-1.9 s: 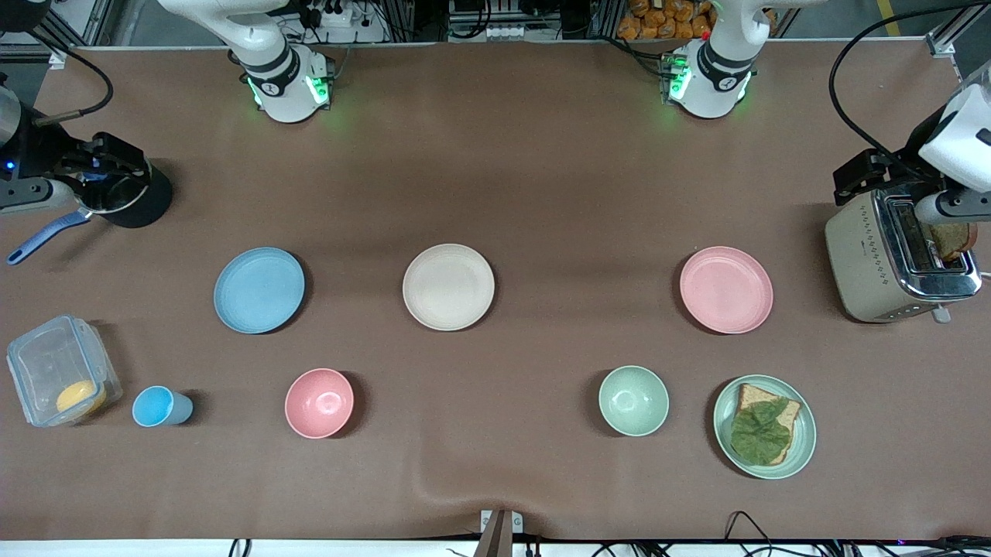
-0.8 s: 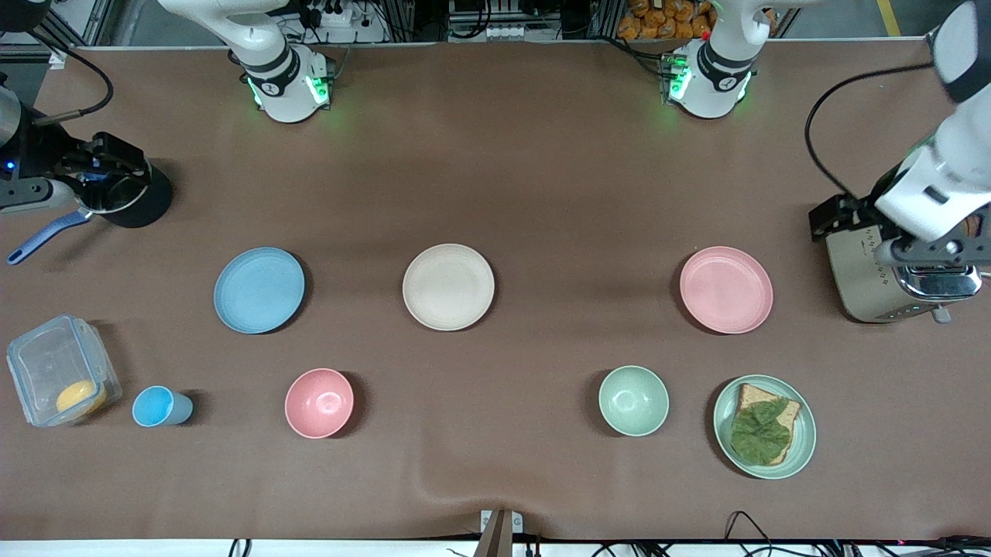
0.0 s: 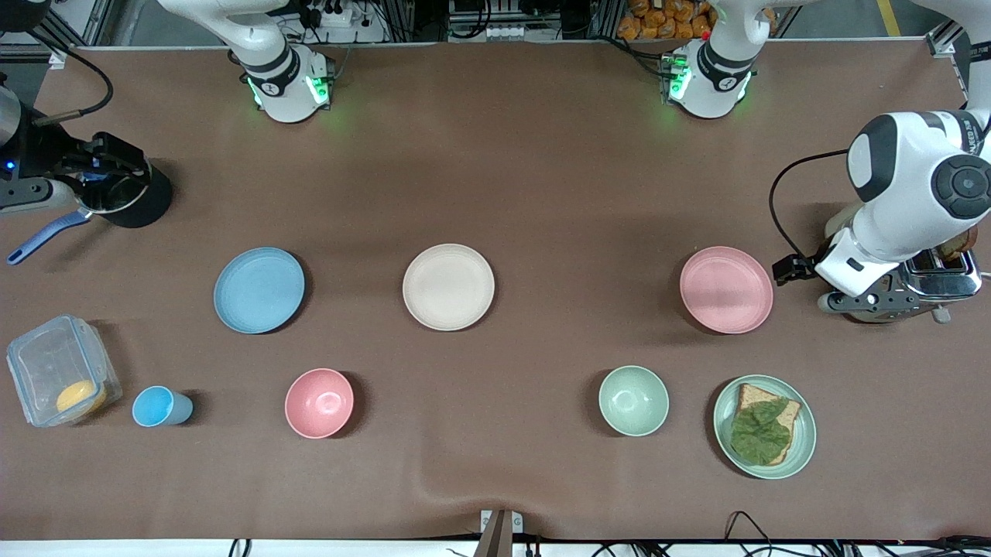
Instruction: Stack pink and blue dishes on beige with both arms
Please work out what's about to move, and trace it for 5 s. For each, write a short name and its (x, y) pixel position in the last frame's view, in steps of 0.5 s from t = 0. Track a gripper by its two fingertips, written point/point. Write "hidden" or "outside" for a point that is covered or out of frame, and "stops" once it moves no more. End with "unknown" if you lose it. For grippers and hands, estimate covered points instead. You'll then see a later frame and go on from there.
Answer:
pink plate: (726, 289) (726, 289) (726, 289) (726, 289) (726, 289) (727, 291) (728, 298) (710, 306) (671, 303) (559, 276) (485, 271)
robot's left gripper: (781, 282)/(831, 280) (775, 287)/(823, 285) (764, 291)/(810, 289) (750, 293)/(791, 292) (758, 297)/(791, 294) (760, 298)/(782, 296) (767, 299)/(771, 298) (754, 305)/(757, 305) (719, 302)/(722, 302) (605, 274)/(608, 274) (528, 267)/(530, 267)
robot's right gripper: (85, 189)/(146, 178) (85, 189)/(146, 178) (85, 189)/(146, 178) (85, 188)/(146, 178) (85, 188)/(146, 178) (85, 188)/(145, 178) (85, 188)/(145, 178) (84, 188)/(145, 178) (84, 188)/(145, 178) (83, 189)/(144, 178) (103, 228)/(157, 223)

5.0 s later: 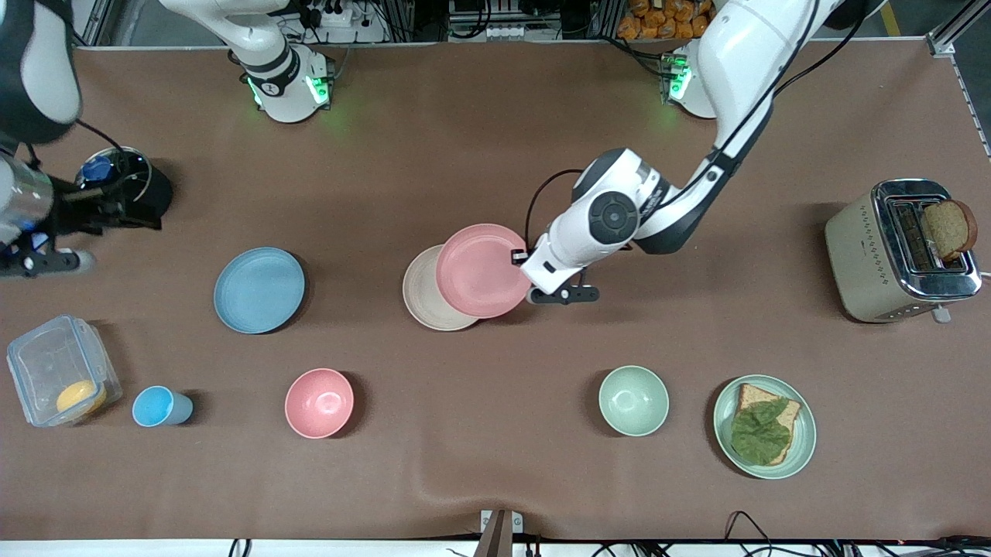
pink plate: (485, 271) (461, 273) (449, 278) stops
blue plate: (259, 289) (259, 289) (259, 289) (259, 289) (259, 289) (258, 289) (255, 285) (269, 274) (317, 257) (394, 253) (443, 261)
robot's left gripper: (528, 267)/(530, 267) (500, 271)/(502, 271) (490, 273)/(492, 273) (485, 279)/(488, 279) (480, 282)/(494, 282) (490, 298)/(534, 295) (661, 277)/(722, 275) (773, 242)/(842, 237) (846, 222)/(920, 217) (852, 217)/(927, 211) (844, 215)/(917, 210)
robot's right gripper: (103, 228)/(157, 223) (154, 266)/(200, 263) (176, 285)/(217, 285) (191, 285)/(226, 287) (210, 285)/(225, 285) (212, 286)/(221, 286) (214, 284)/(215, 284) (214, 275)/(215, 275) (271, 267)/(272, 267) (349, 268)/(350, 267) (399, 275)/(400, 274)

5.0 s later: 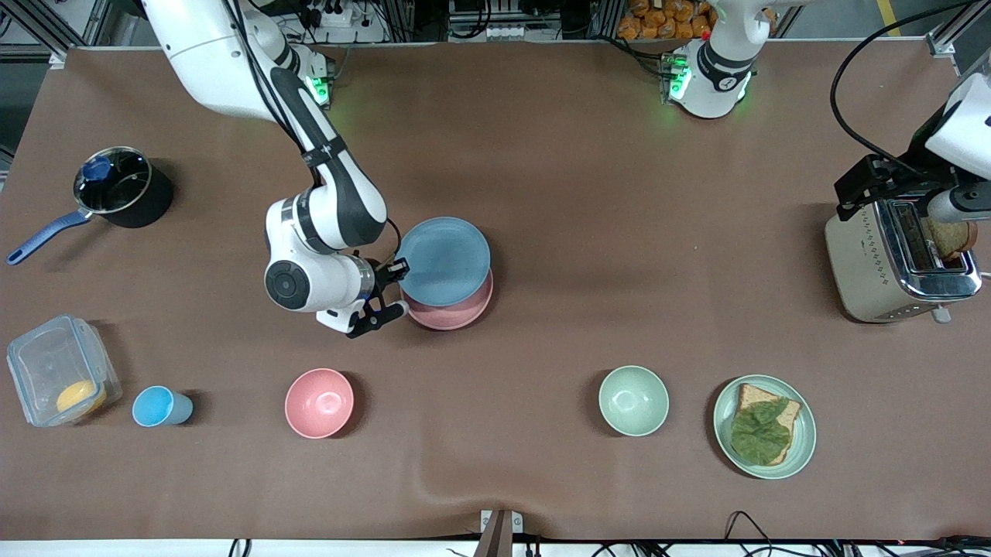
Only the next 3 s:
blue plate: (443, 261) (444, 271) (444, 281) stops
robot's left gripper: (844, 215)/(917, 210) (841, 215)/(914, 210) (840, 215)/(913, 211) (839, 216)/(911, 211) (839, 216)/(911, 211) (836, 212)/(908, 208) (823, 203)/(892, 200)
robot's right gripper: (399, 275)/(400, 274) (399, 286)/(400, 286) (391, 297)/(408, 289) (319, 303)/(360, 283) (199, 268)/(251, 249) (86, 220)/(149, 205) (44, 221)/(110, 212)

